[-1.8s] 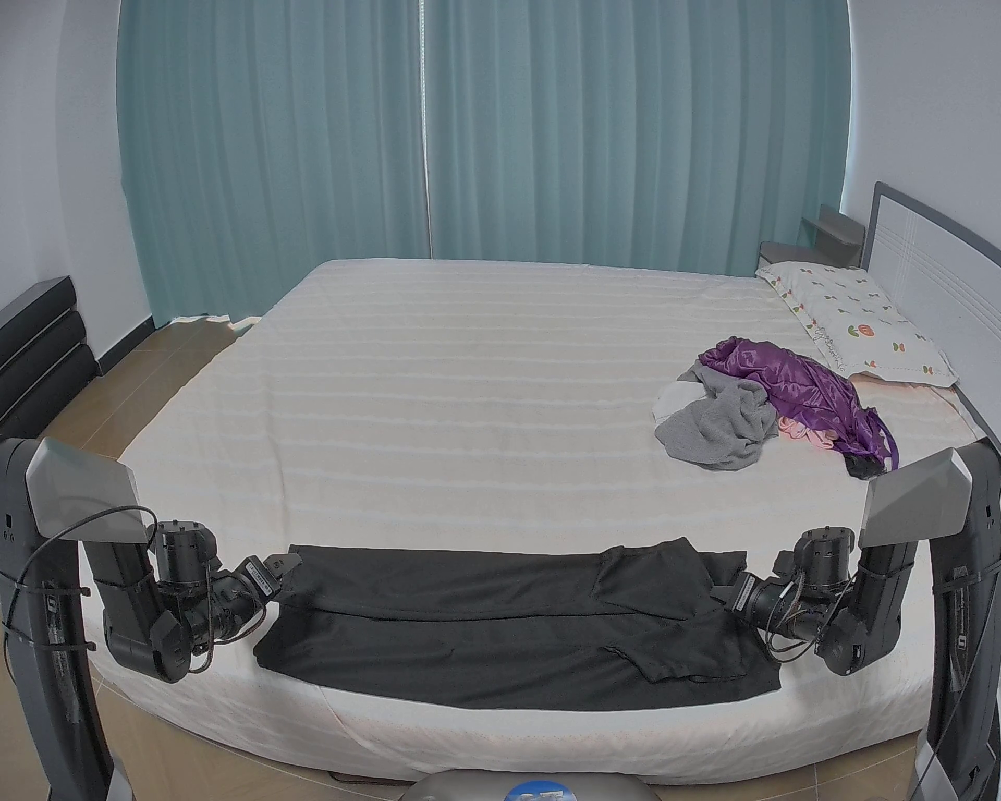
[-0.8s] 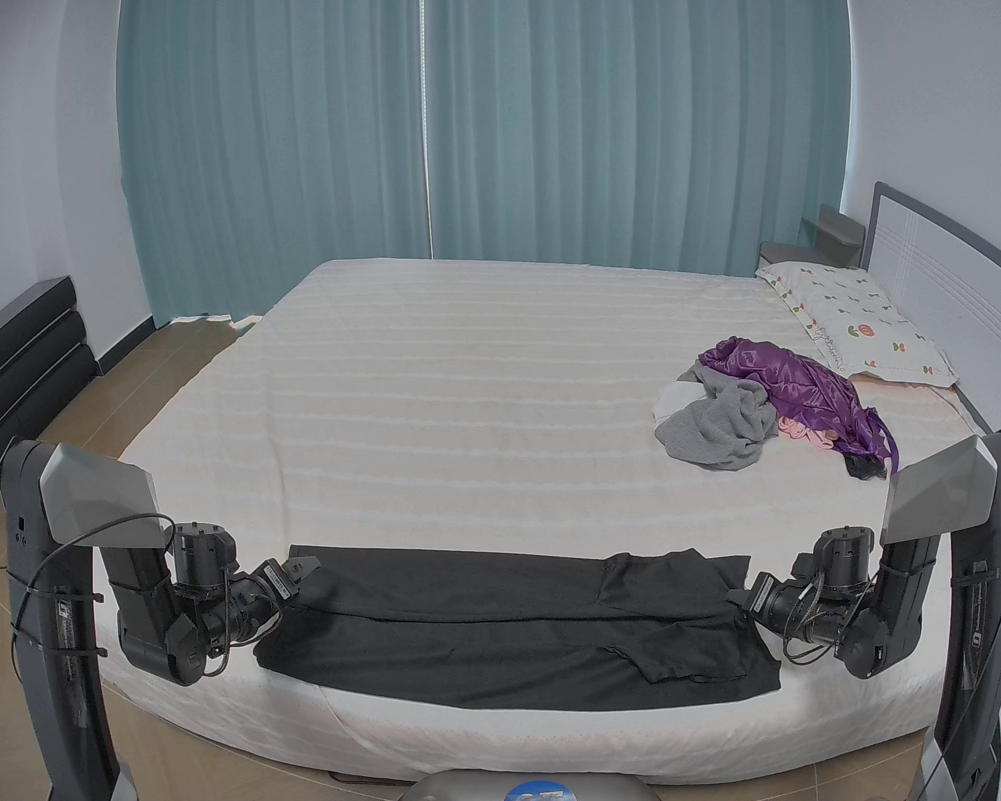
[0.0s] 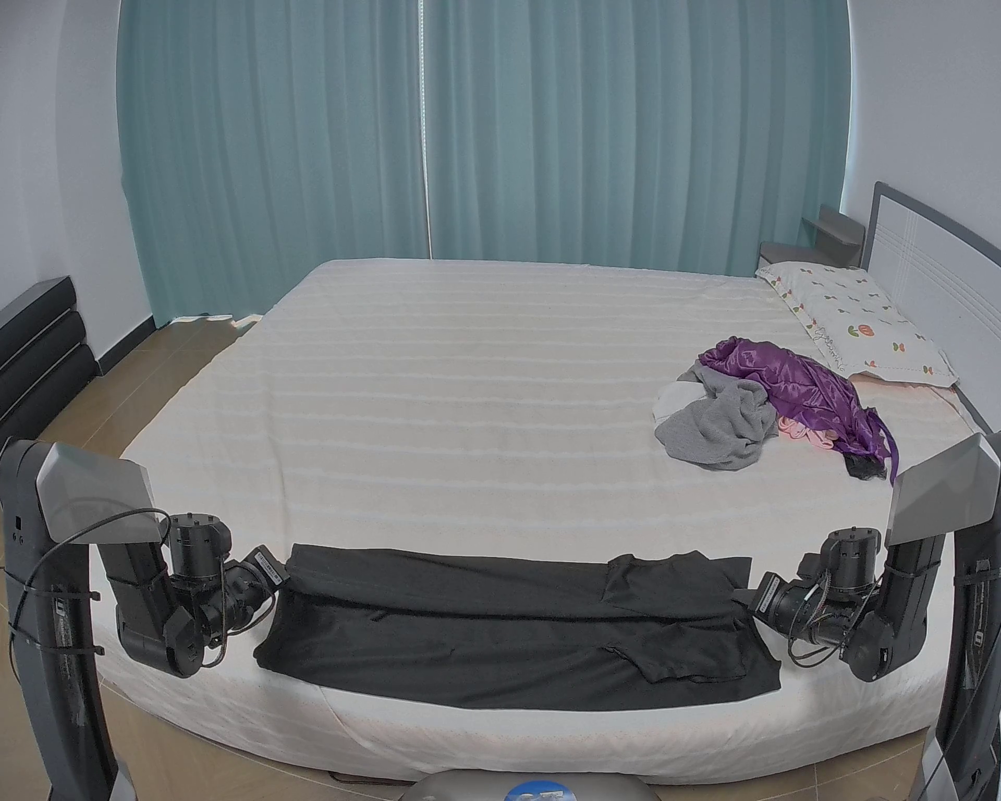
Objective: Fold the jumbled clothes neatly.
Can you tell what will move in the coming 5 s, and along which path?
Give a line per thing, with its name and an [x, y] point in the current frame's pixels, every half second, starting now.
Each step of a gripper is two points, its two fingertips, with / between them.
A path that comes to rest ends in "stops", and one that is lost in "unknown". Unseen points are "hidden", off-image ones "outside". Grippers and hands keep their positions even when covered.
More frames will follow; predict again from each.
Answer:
robot's left gripper: [277, 567]/[279, 565] [274, 577]/[277, 575] [254, 576]/[295, 537] [277, 554]/[320, 520] [298, 545]/[301, 544] [295, 543]/[297, 541] [295, 545]/[297, 543] [295, 546]/[298, 544] [274, 562]/[317, 528] [256, 560]/[296, 521] [262, 554]/[301, 513]
robot's right gripper: [737, 594]/[739, 596] [735, 604]/[737, 606] [724, 573]/[762, 600] [735, 551]/[768, 584] [731, 549]/[763, 581] [727, 539]/[762, 571] [725, 546]/[749, 567] [740, 550]/[743, 552] [726, 529]/[758, 563] [750, 505]/[770, 552] [751, 508]/[772, 555]

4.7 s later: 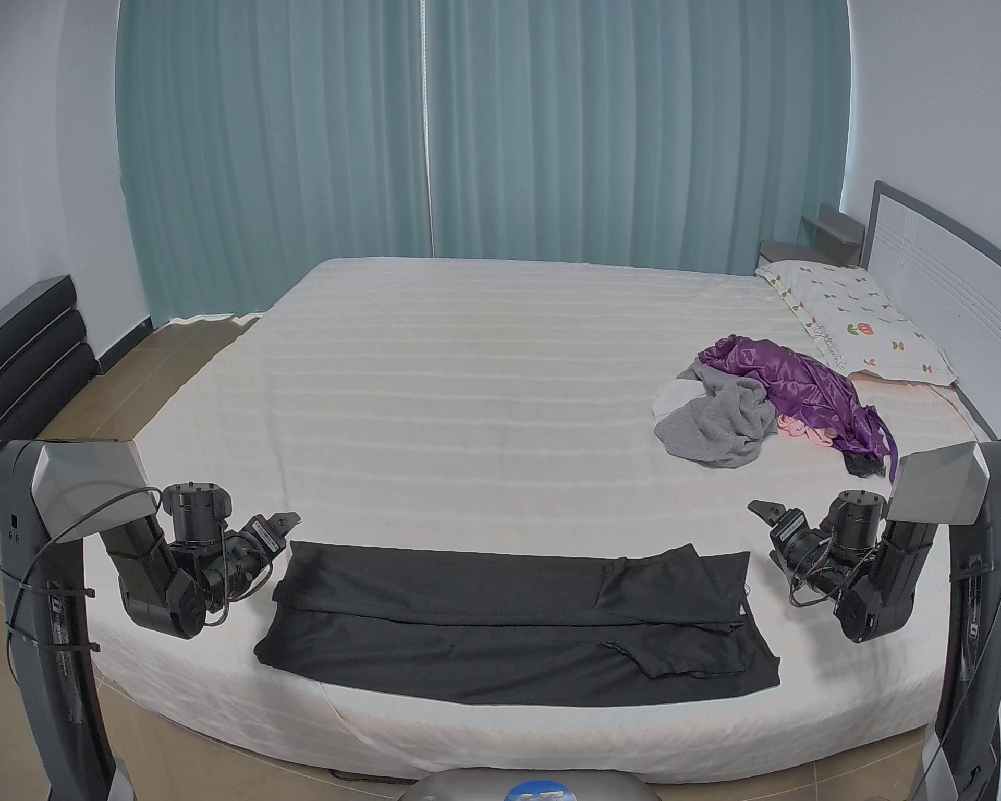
black garment: [524, 624] [523, 616] [523, 607] [522, 605] [522, 605] [522, 605] [522, 602] [522, 595] [522, 587] [495, 589] [455, 591]
robot's left gripper: [255, 558]/[295, 517] [273, 555]/[311, 514] [277, 566]/[322, 536] [285, 580]/[333, 559] [305, 578]/[315, 574] [304, 575]/[308, 574] [305, 577]/[309, 575] [308, 565]/[312, 563] [310, 552]/[313, 550] [311, 541]/[314, 539] [318, 530]/[322, 527]

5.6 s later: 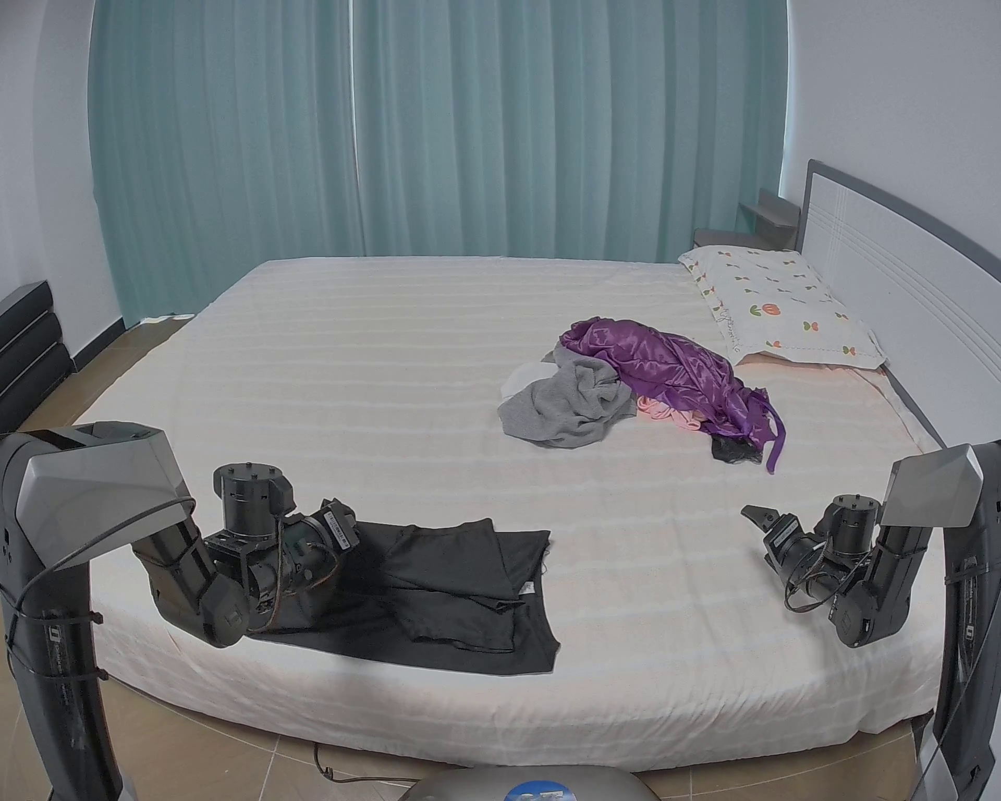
black garment: [400, 593] [370, 597] [358, 603] [355, 604] [354, 604] [391, 605] [460, 607] [516, 609] [558, 610] stops
robot's left gripper: [346, 521]/[351, 519] [392, 519]/[397, 517] [407, 551]/[439, 539] [365, 578]/[423, 544] [326, 581]/[368, 532] [321, 585]/[355, 531] stops
robot's right gripper: [747, 512]/[769, 557] [746, 513]/[769, 558] [746, 514]/[769, 558] [746, 516]/[769, 560] [745, 519]/[769, 562] [745, 520]/[769, 563] [734, 518]/[760, 560] [651, 560]/[697, 587] [606, 583]/[666, 596] [607, 596]/[674, 596] [645, 617]/[714, 610]

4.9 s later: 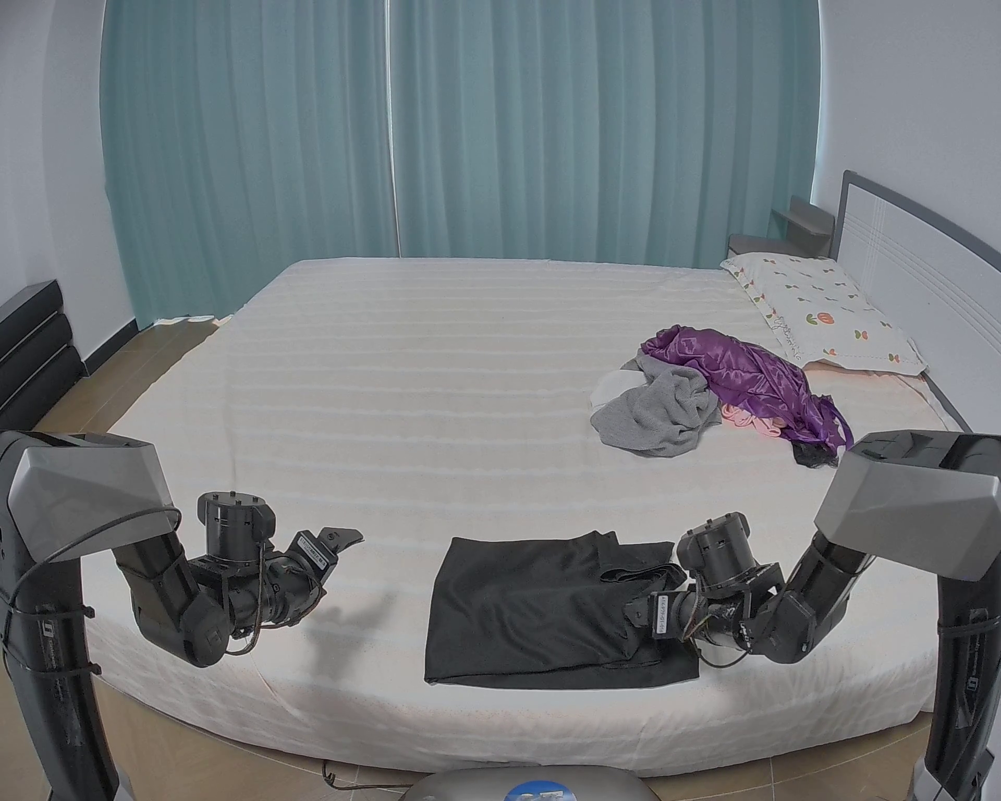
robot's right gripper: [633, 607]/[701, 604] [688, 634]/[753, 627] [634, 571]/[695, 581] [549, 555]/[608, 577] [546, 550]/[602, 574] [627, 494]/[674, 527] [620, 513]/[665, 541] [618, 505]/[663, 533] [617, 524]/[657, 547] [654, 527]/[656, 529] [655, 527]/[661, 532]

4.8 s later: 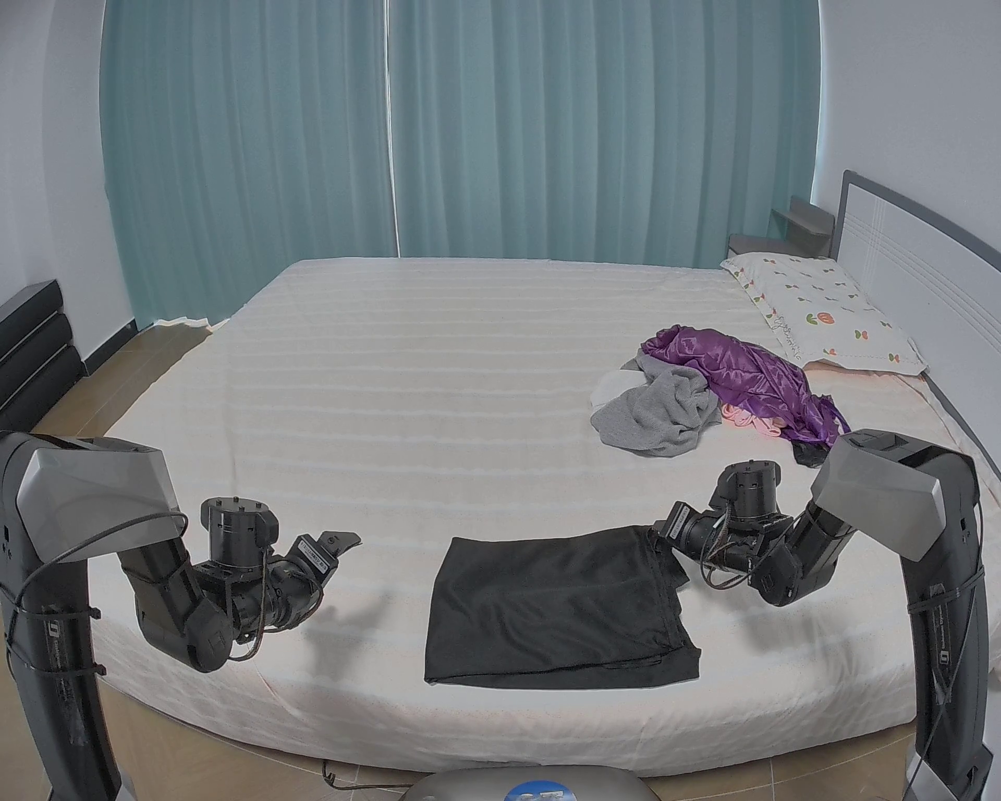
robot's right gripper: [657, 526]/[660, 528] [628, 513]/[671, 542] [646, 532]/[649, 533] [665, 524]/[667, 526] [679, 523]/[681, 525] [660, 530]/[704, 560] [661, 604]/[704, 624] [648, 615]/[692, 629] [637, 610]/[682, 619] [665, 622]/[668, 623] [688, 633]/[691, 634]

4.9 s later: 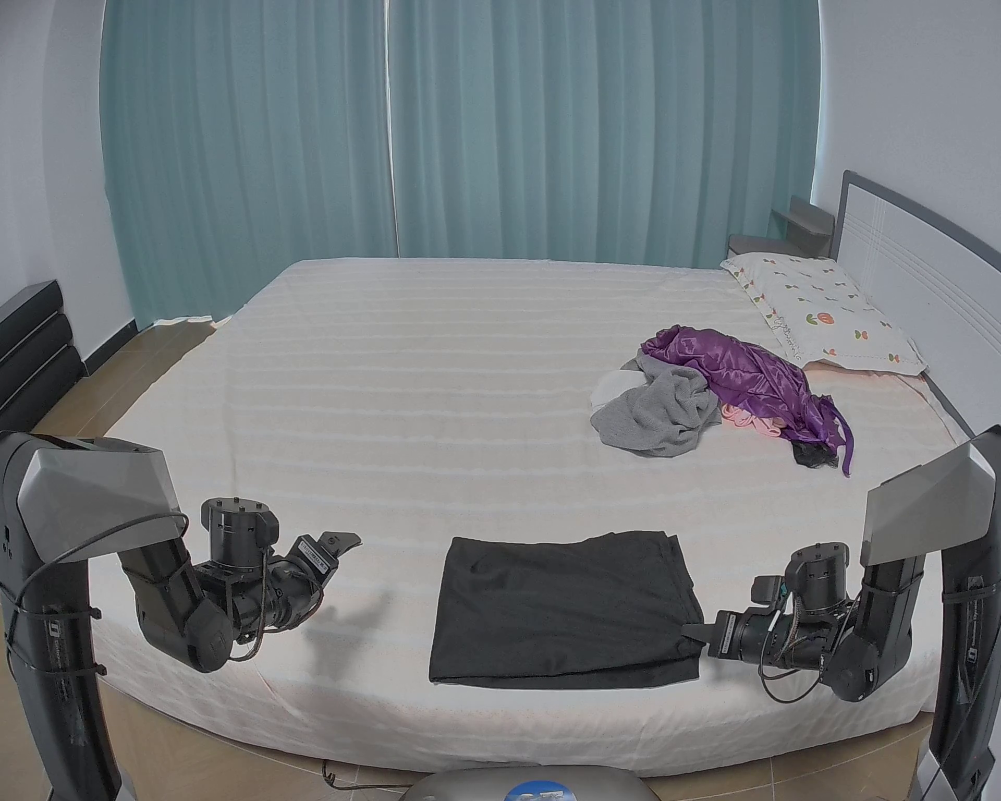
robot's left gripper: [321, 590]/[357, 539] [321, 590]/[357, 539] [321, 590]/[357, 539] [321, 590]/[357, 539] [321, 590]/[357, 539] [321, 590]/[357, 539] [321, 590]/[357, 539] [321, 590]/[357, 539] [321, 587]/[357, 535] [353, 572]/[398, 529] [420, 548]/[471, 508]
robot's right gripper: [685, 629]/[688, 630] [684, 644]/[704, 646] [659, 571]/[702, 587] [640, 516]/[680, 542] [637, 498]/[677, 525] [633, 511]/[674, 537] [633, 517]/[671, 541] [659, 531]/[661, 532] [678, 525]/[681, 526] [688, 523]/[690, 525] [697, 524]/[699, 525]

